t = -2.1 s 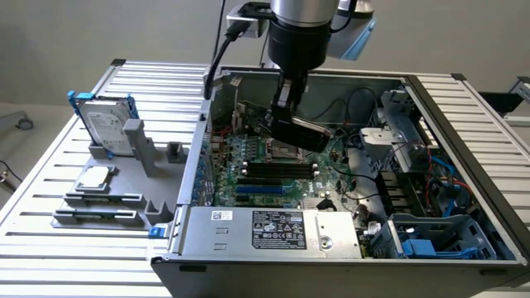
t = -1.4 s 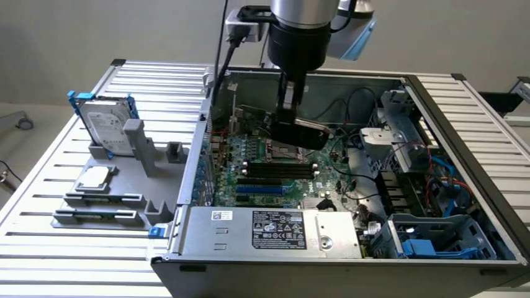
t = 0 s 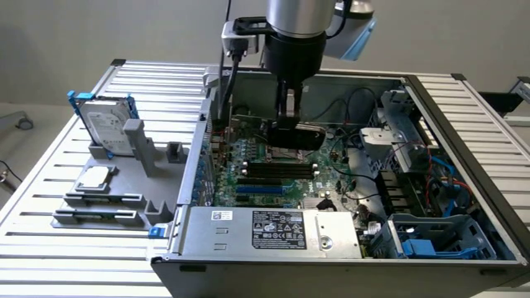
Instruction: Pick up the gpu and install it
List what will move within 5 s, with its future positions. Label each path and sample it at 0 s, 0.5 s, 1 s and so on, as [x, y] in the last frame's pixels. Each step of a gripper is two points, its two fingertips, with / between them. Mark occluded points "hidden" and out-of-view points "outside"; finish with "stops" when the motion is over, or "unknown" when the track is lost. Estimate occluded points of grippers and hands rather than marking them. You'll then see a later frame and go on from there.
graphics card: [276, 132] [272, 136] [271, 140] [270, 143] [269, 145] [268, 147] [266, 150] [265, 152] [265, 155] [264, 158] [263, 161]
gripper: [281, 127]/[282, 134] [276, 130]/[276, 137] [275, 135]/[275, 143] [275, 139]/[275, 146] [274, 139]/[275, 146] [273, 142]/[273, 149] [269, 144]/[270, 152] [269, 147]/[269, 154] [269, 149]/[269, 157] [268, 153]/[269, 160] [268, 156]/[268, 163]

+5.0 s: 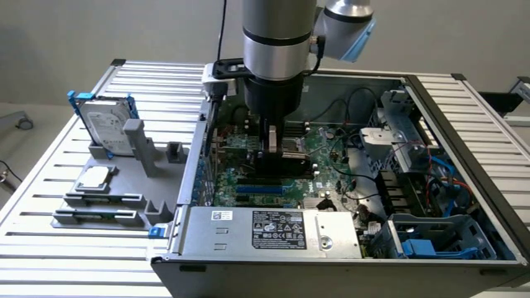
graphics card: [263, 161] [263, 163] [263, 165] [262, 167] [261, 169] [260, 171] [259, 172] stops
gripper: [268, 156]/[268, 163] [268, 157]/[268, 165] [267, 160]/[268, 167] [266, 163]/[267, 170] [266, 163]/[266, 171] [265, 165]/[265, 172] [264, 167]/[265, 174] stops

